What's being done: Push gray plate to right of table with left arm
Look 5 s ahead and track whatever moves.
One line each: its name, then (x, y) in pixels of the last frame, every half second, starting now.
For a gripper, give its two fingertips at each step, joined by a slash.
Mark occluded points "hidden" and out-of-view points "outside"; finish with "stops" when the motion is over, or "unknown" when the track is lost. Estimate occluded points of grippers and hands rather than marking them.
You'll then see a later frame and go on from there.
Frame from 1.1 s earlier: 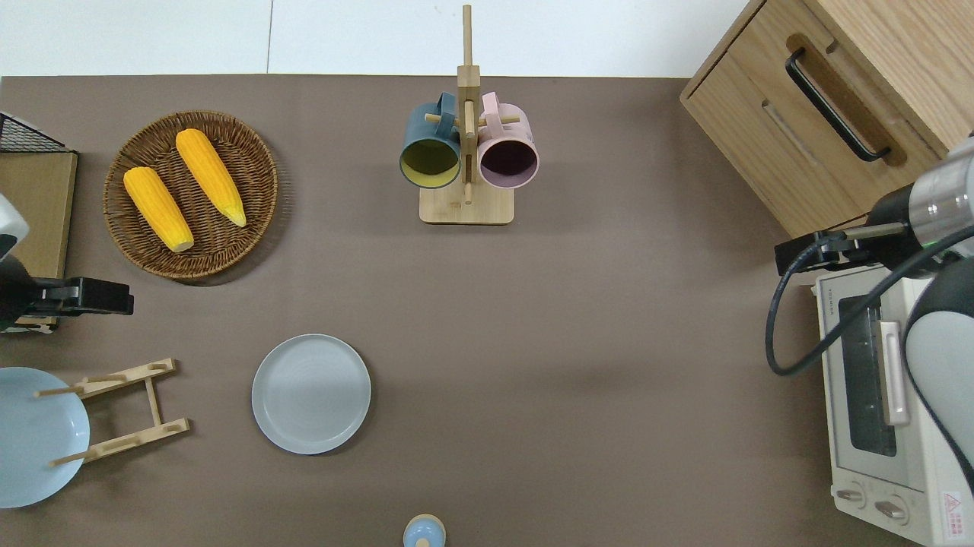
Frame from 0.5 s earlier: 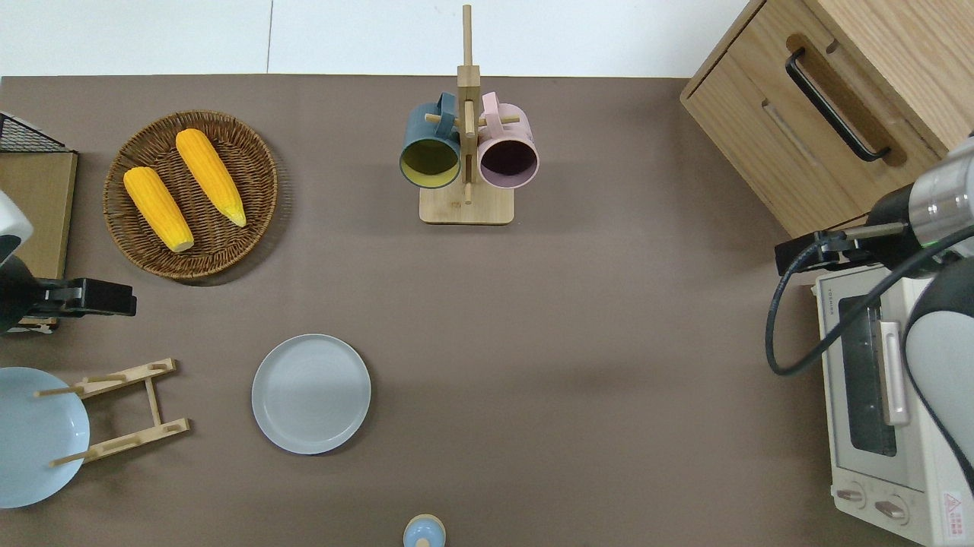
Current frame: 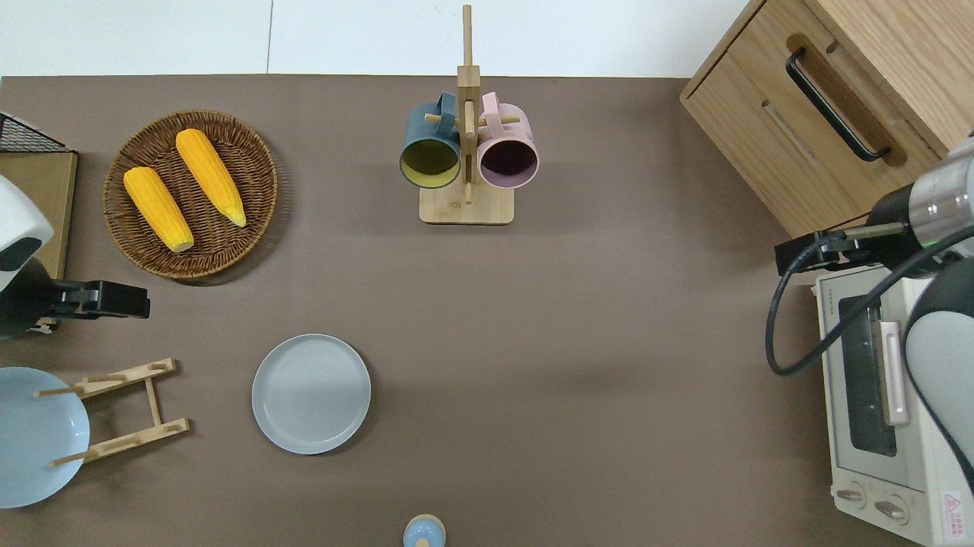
gray plate: (310, 394) (310, 394) (310, 394) (310, 394) (310, 394) (310, 394) (310, 394) (319, 394) (363, 393) (444, 391) (494, 394)
robot's left gripper: (148, 310)/(67, 311) (168, 347)/(90, 350) (217, 367)/(150, 370) (240, 378)/(178, 381) (272, 390)/(216, 392) (281, 395)/(227, 398) (268, 395)/(247, 396) (259, 394)/(257, 394) (313, 395)/(312, 395) (384, 399)/(383, 399) (461, 407)/(460, 407)

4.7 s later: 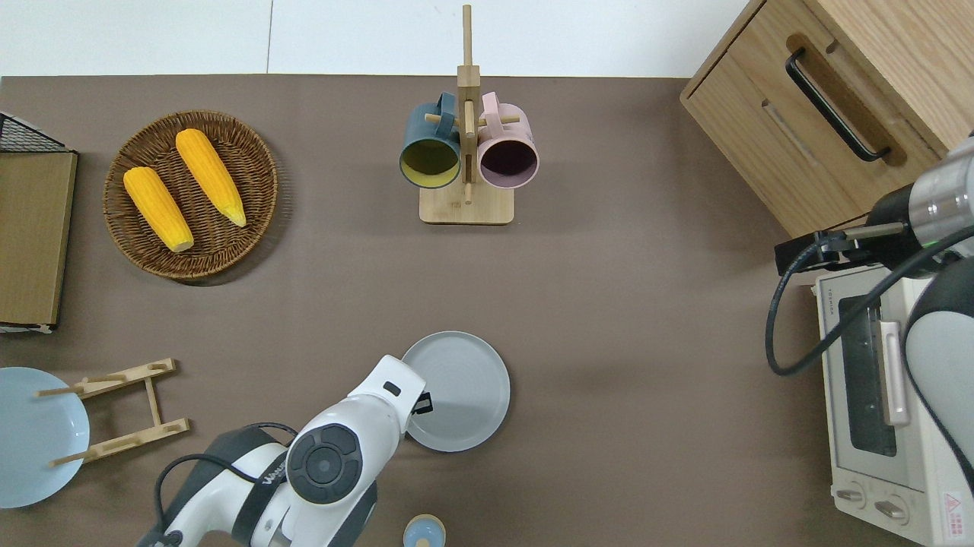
gray plate: (452, 391) (515, 396) (554, 395) (592, 393) (626, 392) stops
robot's left gripper: (407, 400)/(406, 400) (480, 406)/(479, 406) (529, 411)/(529, 411) (567, 404)/(565, 405) (579, 392)/(537, 405) (555, 373)/(500, 389) (469, 350)/(408, 365) (366, 340)/(298, 350) (254, 334)/(183, 337) (149, 343)/(70, 338) (146, 341)/(65, 335)

